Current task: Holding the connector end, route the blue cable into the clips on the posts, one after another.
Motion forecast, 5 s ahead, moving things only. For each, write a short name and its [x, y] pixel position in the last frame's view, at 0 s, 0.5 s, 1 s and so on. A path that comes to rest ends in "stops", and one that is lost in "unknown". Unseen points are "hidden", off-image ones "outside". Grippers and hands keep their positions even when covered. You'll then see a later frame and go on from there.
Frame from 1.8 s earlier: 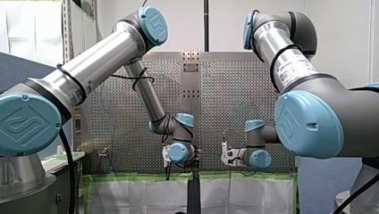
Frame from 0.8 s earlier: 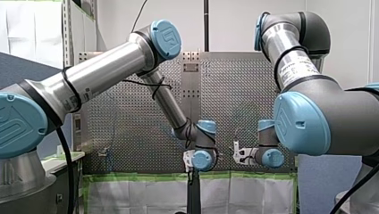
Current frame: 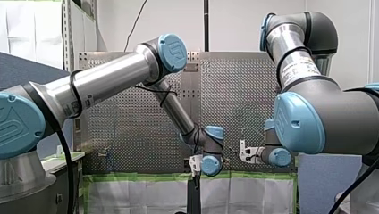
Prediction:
robot's left gripper: [221, 158] [223, 160] [225, 154] [228, 156] [228, 155] [232, 155] [231, 152] [231, 152] [230, 165] [232, 163] [234, 157]
robot's right gripper: [251, 153] [255, 153] [264, 157] [265, 154] [266, 159] [267, 160] [267, 158] stops

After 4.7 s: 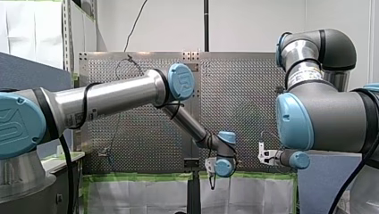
robot's left gripper: [235, 160] [234, 155] [230, 156] [227, 153] [228, 157] [224, 152] [225, 149] [225, 148] [225, 152] [223, 155] [227, 158]

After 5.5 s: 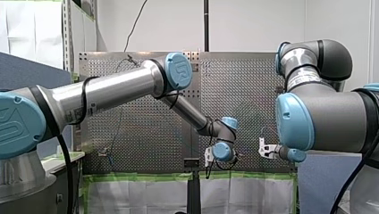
robot's left gripper: [235, 158] [235, 155] [235, 155] [237, 155] [236, 155] [241, 139] [231, 123] [223, 111] [214, 104] [205, 96] [196, 85]

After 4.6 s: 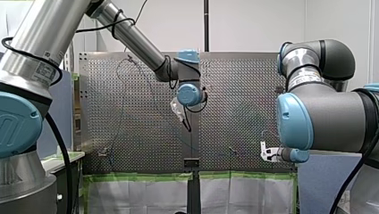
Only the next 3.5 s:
thin blue cable: [152, 117] [155, 115] [158, 113] stops
robot's left gripper: [203, 94] [194, 83] [183, 84] [176, 95] stops
robot's right gripper: [267, 155] [272, 149] [272, 130] [270, 128] stops

